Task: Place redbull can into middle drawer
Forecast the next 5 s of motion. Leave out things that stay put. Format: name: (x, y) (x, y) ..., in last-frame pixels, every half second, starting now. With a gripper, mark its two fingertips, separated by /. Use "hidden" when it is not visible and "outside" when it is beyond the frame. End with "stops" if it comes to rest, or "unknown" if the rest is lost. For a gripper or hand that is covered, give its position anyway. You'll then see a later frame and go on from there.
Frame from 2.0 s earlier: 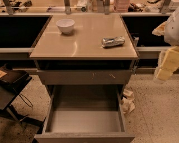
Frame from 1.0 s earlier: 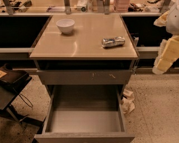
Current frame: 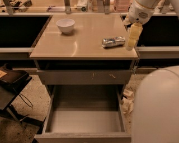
robot gripper with yellow fingers: (129, 49)/(124, 23) (126, 46)/(123, 20) (123, 41)/(119, 13) (120, 35)/(116, 8) (119, 33)/(114, 7) (120, 42)/(117, 13) (117, 49)/(118, 22) (117, 52)/(116, 26) (116, 55)/(114, 31) (115, 55)/(113, 33) (115, 54)/(112, 38)

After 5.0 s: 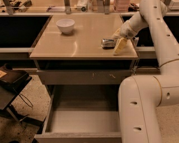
silver and blue redbull can: (113, 43) (113, 46) (119, 41) (129, 34) (138, 27) (141, 23) (151, 6) (155, 3) (147, 9) (136, 36) (131, 53)
robot gripper with yellow fingers: (115, 54)/(112, 38) (114, 52)/(112, 41) (120, 47)/(119, 37) (129, 41)/(130, 29) (139, 34)/(141, 21) (141, 32)/(144, 17) (149, 17)/(157, 0) (149, 13)/(159, 0) (143, 21)/(152, 0) (133, 49)/(141, 30) (127, 64)/(135, 47)

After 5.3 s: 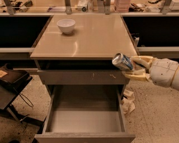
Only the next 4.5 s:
silver and blue redbull can: (127, 65) (122, 81) (116, 98) (115, 100) (109, 104) (103, 109) (98, 112) (95, 113) (93, 115) (92, 116)
robot gripper with yellow fingers: (123, 74)/(131, 58) (119, 89)/(125, 76) (116, 104)/(119, 93) (114, 106)/(117, 95) (109, 109)/(112, 99) (103, 114)/(105, 105) (99, 117)/(101, 108) (96, 119)/(98, 109) (94, 120)/(96, 111) (93, 121)/(94, 111)

